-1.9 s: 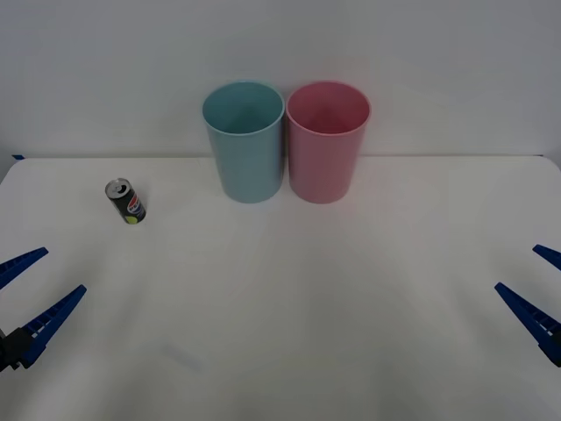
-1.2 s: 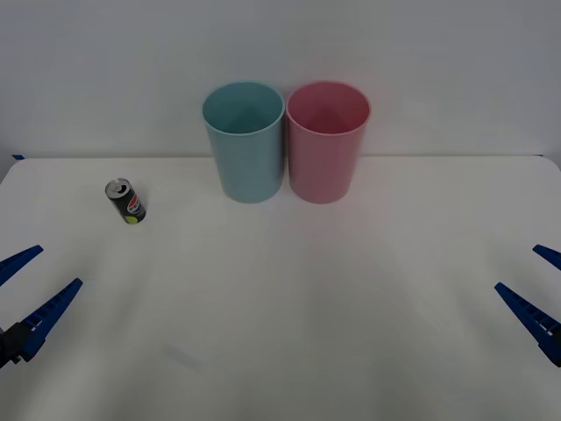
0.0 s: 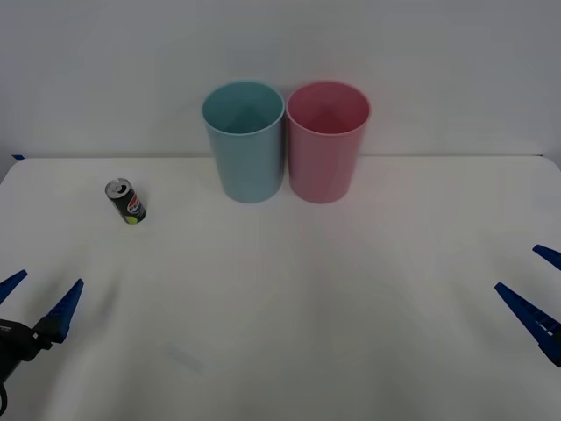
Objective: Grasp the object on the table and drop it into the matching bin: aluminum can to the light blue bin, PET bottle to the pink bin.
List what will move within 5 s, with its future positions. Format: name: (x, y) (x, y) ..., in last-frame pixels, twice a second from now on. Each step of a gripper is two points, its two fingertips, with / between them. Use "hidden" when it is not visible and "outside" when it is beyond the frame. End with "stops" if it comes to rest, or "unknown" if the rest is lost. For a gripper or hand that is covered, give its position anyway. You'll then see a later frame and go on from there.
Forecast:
black Pepsi can: (125, 201) (125, 201) (125, 201) (125, 201) (125, 201) (125, 201) (124, 201) (120, 201) (113, 202) (98, 195) (80, 168)
robot's left gripper: (76, 283)/(24, 274) (97, 270)/(45, 268) (113, 248)/(66, 248) (131, 224)/(85, 224) (142, 207)/(98, 207) (145, 196)/(101, 196) (145, 194)/(105, 194) (129, 195)/(123, 194) (125, 194)/(122, 194) (103, 184)/(100, 184) (87, 157)/(84, 157)

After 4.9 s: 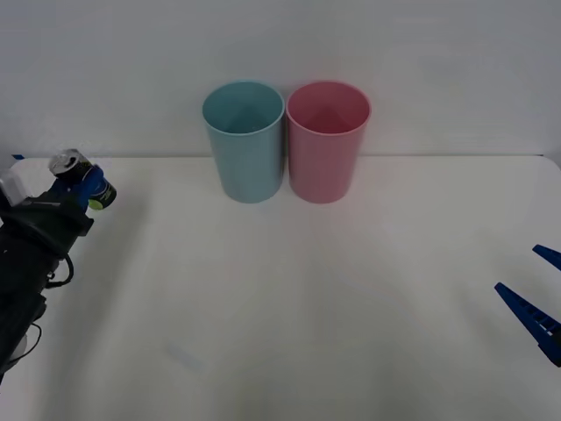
black Pepsi can: (82, 179) (74, 139) (85, 100) (130, 73) (169, 59) (204, 49) (227, 90) (239, 134) hidden hidden hidden
robot's left gripper: (90, 167)/(87, 167) (81, 124)/(78, 125) (90, 87)/(87, 87) (138, 58)/(135, 58) (190, 43)/(187, 42) (224, 33)/(221, 32) (233, 34)/(221, 31) (247, 43)/(203, 33) (212, 60)/(167, 49) (153, 99)/(108, 84) (83, 160)/(36, 136)

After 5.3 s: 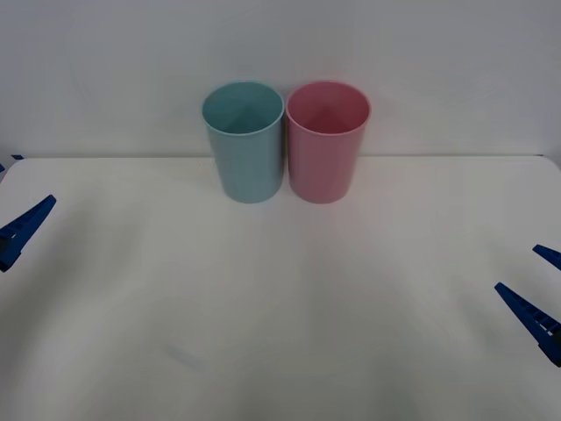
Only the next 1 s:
robot's left gripper: (48, 198)/(0, 169) (6, 249)/outside (5, 262)/outside

